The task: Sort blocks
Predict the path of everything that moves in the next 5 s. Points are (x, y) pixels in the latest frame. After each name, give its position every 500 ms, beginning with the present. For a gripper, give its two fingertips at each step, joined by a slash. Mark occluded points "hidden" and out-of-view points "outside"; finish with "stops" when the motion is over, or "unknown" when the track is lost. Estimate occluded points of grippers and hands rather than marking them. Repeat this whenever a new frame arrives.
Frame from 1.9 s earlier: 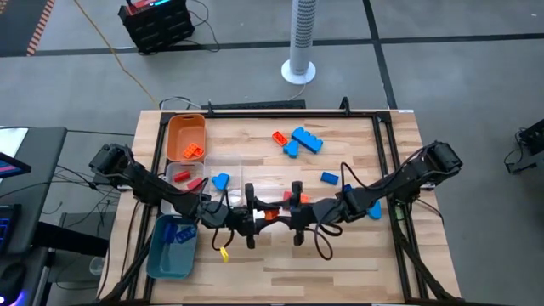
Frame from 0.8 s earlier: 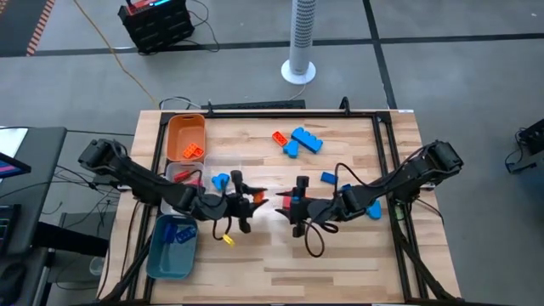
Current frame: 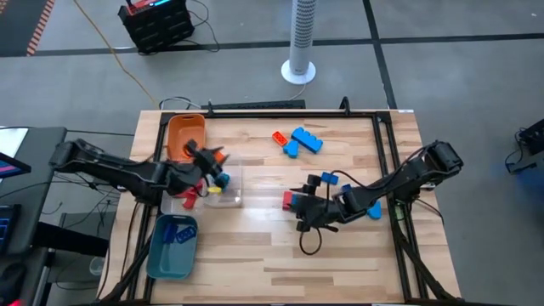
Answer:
orange studded brick: (218, 156) (192, 135) hidden hidden (186, 148) stops
robot's left gripper: (225, 149)/(230, 154) (199, 130)/(205, 134) (190, 133)/(196, 136) (192, 130)/(200, 137) (226, 134)/(232, 141) (259, 135)/(261, 144) (275, 143)/(276, 153) (280, 180)/(279, 191) (262, 173)/(263, 185) (241, 181)/(242, 193) (237, 191)/(237, 204)
robot's right gripper: (287, 203)/(291, 189) (280, 215)/(283, 201) (278, 218)/(281, 204) (278, 218)/(281, 204) (278, 216)/(281, 203) (296, 212)/(300, 200) (306, 211)/(309, 199) (305, 211)/(306, 197) (293, 208)/(293, 194) (281, 206)/(283, 192) (289, 206)/(289, 192)

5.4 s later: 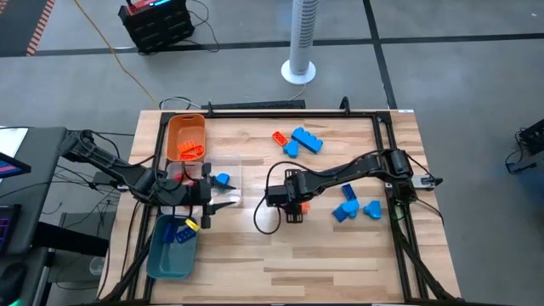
robot's right gripper: (289, 205)/(289, 192) (289, 213)/(289, 196) (285, 211)/(285, 192) (285, 208)/(288, 189) (285, 212)/(286, 193) (287, 211)/(282, 192) (288, 212)/(271, 203) (287, 207)/(270, 200) (285, 208)/(273, 202) stops

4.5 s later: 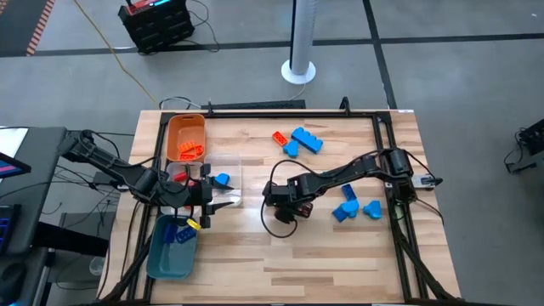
red block: hidden hidden hidden (256, 170) (246, 177) (240, 179) (241, 176) (241, 176) (221, 172) (201, 176) (195, 182)
robot's left gripper: (234, 190)/(234, 202) (234, 190)/(234, 202) (233, 178)/(235, 189) (234, 175)/(237, 186) (244, 173)/(246, 183) (251, 170)/(254, 181) (252, 170)/(255, 181) (252, 171)/(254, 178) (240, 171)/(243, 179) (190, 173)/(196, 178) (183, 185)/(189, 192)
robot's right gripper: (283, 205)/(278, 202) (280, 203)/(275, 199) (279, 193)/(276, 188) (271, 182)/(269, 177) (249, 177)/(248, 170) (244, 180)/(243, 173) (243, 178)/(243, 171) (245, 180)/(244, 170) (275, 179)/(274, 162) (306, 188)/(308, 174) (308, 187)/(311, 174)

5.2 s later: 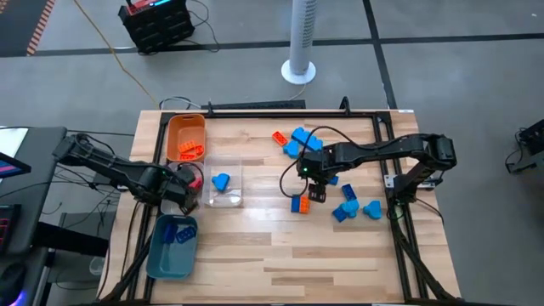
red-orange studded brick: (280, 138) (280, 138) (280, 138) (280, 138) (280, 138) (280, 138) (280, 138) (280, 138) (278, 135) (270, 143) (258, 157)
robot's left gripper: (184, 187)/(190, 195) (216, 171)/(220, 181) (251, 158)/(252, 169) (272, 151)/(270, 161) (269, 146)/(269, 155) (256, 143)/(257, 151) (246, 152)/(247, 161) (241, 153)/(243, 162) (236, 161)/(237, 170) (242, 158)/(244, 167) (246, 158)/(249, 172)
robot's right gripper: (310, 190)/(313, 176) (306, 195)/(308, 181) (302, 205)/(305, 191) (313, 209)/(315, 197) (298, 169)/(303, 158) (281, 144)/(287, 132) (277, 142)/(283, 129) (280, 146)/(286, 134) (283, 145)/(284, 141) (273, 145)/(273, 139) (265, 162)/(265, 156)

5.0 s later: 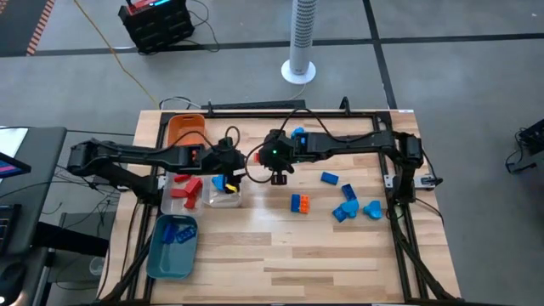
red-orange studded brick: (258, 157) (255, 161) (250, 162) (231, 144) hidden hidden hidden hidden (186, 144) stops
robot's left gripper: (246, 158)/(249, 172) (255, 155)/(258, 172) (257, 160)/(258, 168) (223, 140)/(226, 147) (186, 139)/(191, 144) (181, 140)/(190, 149) (198, 130)/(207, 140) (213, 143)/(220, 155) (216, 147)/(222, 159) stops
robot's right gripper: (265, 162)/(265, 156) (260, 165)/(260, 159) (259, 169)/(258, 161) (284, 167)/(285, 153) (282, 169)/(282, 156) (286, 173)/(286, 159) (300, 160)/(304, 148) (322, 166)/(327, 154) (327, 186)/(331, 174) (327, 185)/(330, 174) (325, 181)/(326, 177)

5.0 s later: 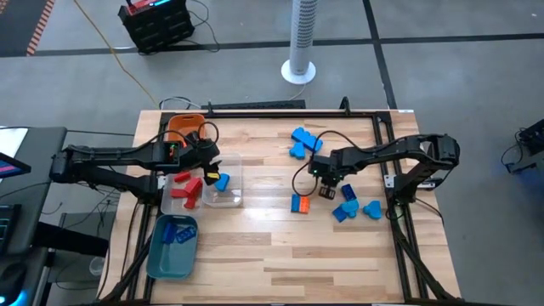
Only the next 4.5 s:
small blue brick: hidden (298, 161) (277, 163) (268, 162) (263, 162) (227, 176) (194, 212) hidden (180, 258) (180, 258)
robot's left gripper: (215, 148)/(222, 160) (236, 151)/(240, 164) (263, 158)/(264, 172) (272, 157)/(272, 172) (273, 159)/(273, 164) (231, 175)/(231, 180) (184, 224)/(184, 228) (165, 235)/(167, 240) (165, 249)/(168, 259) (230, 196)/(233, 206)
robot's right gripper: (325, 181)/(326, 177) (297, 165)/(298, 162) (276, 165)/(277, 161) (266, 163)/(267, 159) (264, 164)/(265, 158) (280, 171)/(282, 155) (283, 171)/(286, 158) (285, 169)/(289, 156) (291, 186)/(294, 174) (302, 204)/(304, 192)

